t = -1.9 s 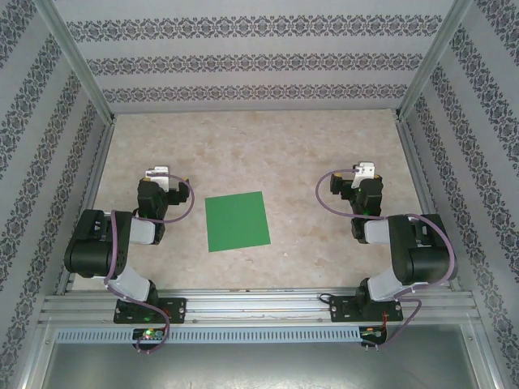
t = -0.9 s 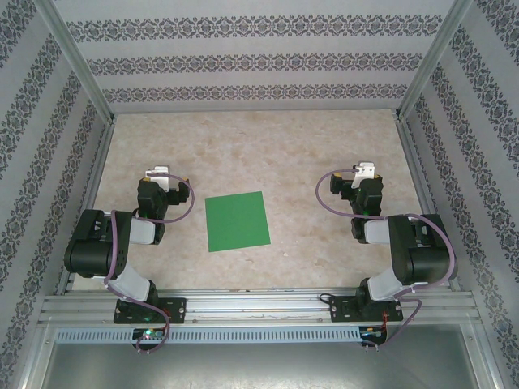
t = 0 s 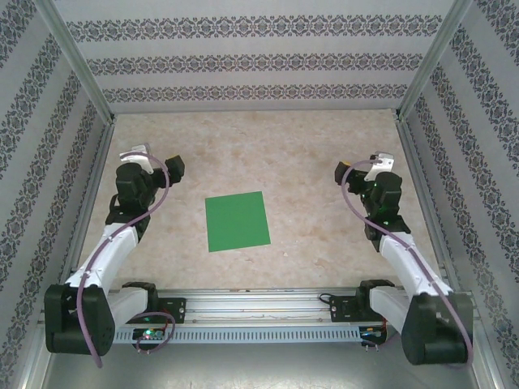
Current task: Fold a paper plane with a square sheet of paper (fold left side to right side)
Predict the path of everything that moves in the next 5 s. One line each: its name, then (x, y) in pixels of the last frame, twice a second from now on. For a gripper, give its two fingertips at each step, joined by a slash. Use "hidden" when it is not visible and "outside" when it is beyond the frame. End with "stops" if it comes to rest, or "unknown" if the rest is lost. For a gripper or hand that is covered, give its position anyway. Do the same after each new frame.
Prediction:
green square paper sheet: (238, 221) (238, 221) (238, 221) (253, 222) (259, 223) (260, 223) (263, 221) (269, 213) (275, 205) (278, 200) (270, 204)
robot's left gripper: (149, 163)/(176, 158) (207, 207)/(224, 201) (236, 218)/(248, 214) (257, 220)/(269, 217) (248, 209)/(258, 206) (241, 227)/(248, 225) (244, 227)/(250, 226) (245, 226)/(252, 224) (232, 204)/(246, 200) (212, 189)/(226, 199) (235, 187)/(240, 201)
robot's right gripper: (343, 163)/(371, 168) (317, 191)/(337, 202) (308, 201)/(331, 209) (305, 202)/(330, 209) (274, 201)/(299, 201) (263, 202)/(287, 200) (260, 208)/(283, 205) (261, 214)/(276, 213) (265, 211)/(272, 211) (273, 193)/(276, 190) (271, 203)/(271, 199)

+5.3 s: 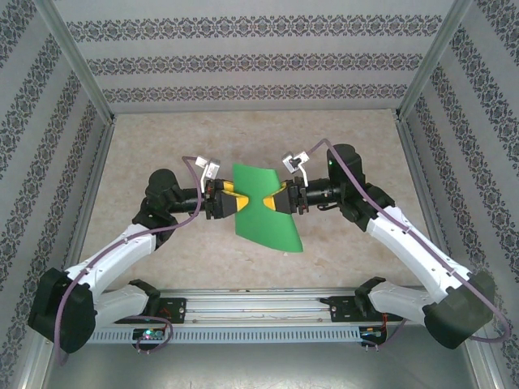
green square paper sheet: (264, 207) (262, 216) (262, 228) (260, 227) (261, 226) (266, 225) stops
robot's left gripper: (247, 192)/(248, 200) (246, 196)/(247, 196) (245, 219)/(245, 219) (242, 218)/(242, 218) (242, 219)/(248, 217) (257, 214)/(264, 210) (259, 216)/(265, 212) (262, 214)/(264, 213) (264, 216)/(265, 215) (257, 211)/(264, 209) (250, 222)/(260, 219)
robot's right gripper: (264, 202)/(265, 199) (275, 187)/(286, 181) (291, 196)/(303, 197) (283, 219)/(284, 219) (282, 226)/(282, 226) (280, 224)/(280, 224) (280, 225)/(280, 225) (281, 210)/(290, 213) (270, 216)/(277, 220) (274, 218)/(274, 218) (277, 220)/(277, 220)

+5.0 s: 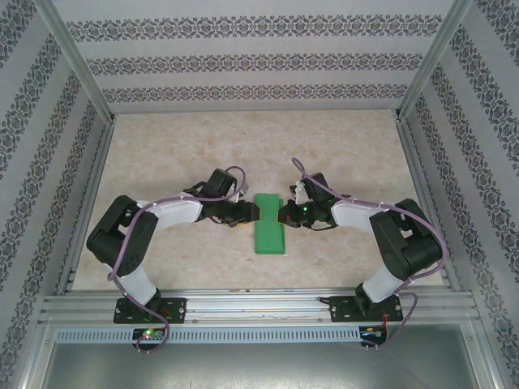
robot's left gripper: (250, 221)/(260, 219) (255, 226)/(263, 224) stops
robot's right gripper: (277, 220)/(277, 220) (278, 221)/(279, 222) (290, 211)/(299, 214) (301, 212)/(311, 215) (301, 213)/(311, 217) (301, 213)/(311, 217) (301, 214)/(311, 217) (301, 215)/(310, 218) (300, 215)/(310, 219) (293, 218)/(302, 221) (280, 224)/(282, 225)

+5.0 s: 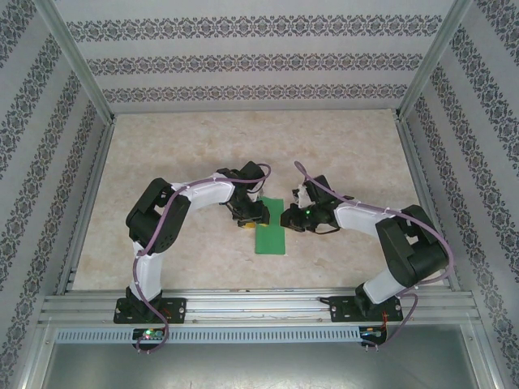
robot's left gripper: (254, 229)/(265, 228) (254, 229)/(265, 228) (254, 229)/(265, 228) (254, 229)/(266, 228) (254, 229)/(266, 228) (254, 229)/(266, 228) (254, 227)/(267, 226) (252, 216)/(262, 217) (267, 225)/(269, 225) (261, 229)/(262, 229) (246, 225)/(246, 225)

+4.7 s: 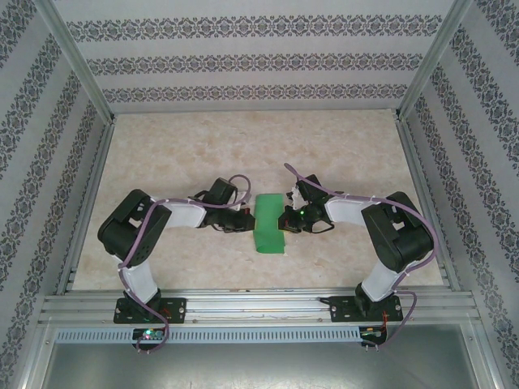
robot's left gripper: (254, 228)/(255, 228) (257, 222)/(257, 222) (264, 230)/(264, 230) (264, 230)/(264, 230) (264, 230)/(265, 230) (264, 230)/(264, 230) (260, 244)/(260, 244) (258, 252)/(258, 252) (252, 257)/(252, 257) (267, 228)/(267, 228) (265, 233)/(265, 233)
robot's right gripper: (280, 229)/(280, 229) (280, 229)/(280, 229) (280, 229)/(280, 229) (278, 220)/(278, 220) (268, 216)/(268, 216) (268, 217)/(269, 218) stops

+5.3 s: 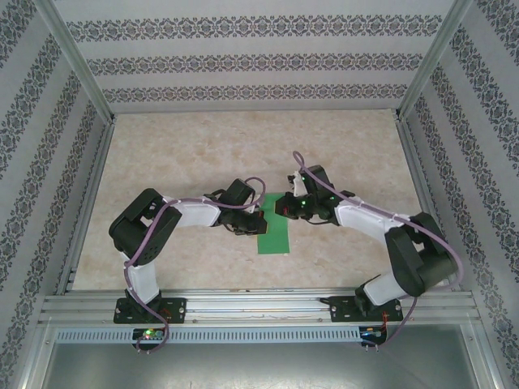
robot's left gripper: (266, 233)/(266, 233) (267, 233)/(267, 232) (267, 223)/(267, 223) (266, 223)/(266, 223) (259, 216)/(260, 216) (254, 194)/(254, 194) (247, 189)/(247, 189) (259, 213)/(259, 213) stops
robot's right gripper: (274, 210)/(275, 210) (276, 241)/(276, 241) (276, 243)/(276, 243) (275, 242)/(276, 243) (275, 241)/(275, 241) (274, 241)/(275, 241) (274, 241)/(274, 241) (273, 240)/(274, 240) (271, 234)/(275, 235) (284, 229)/(290, 231) (282, 243)/(290, 246)

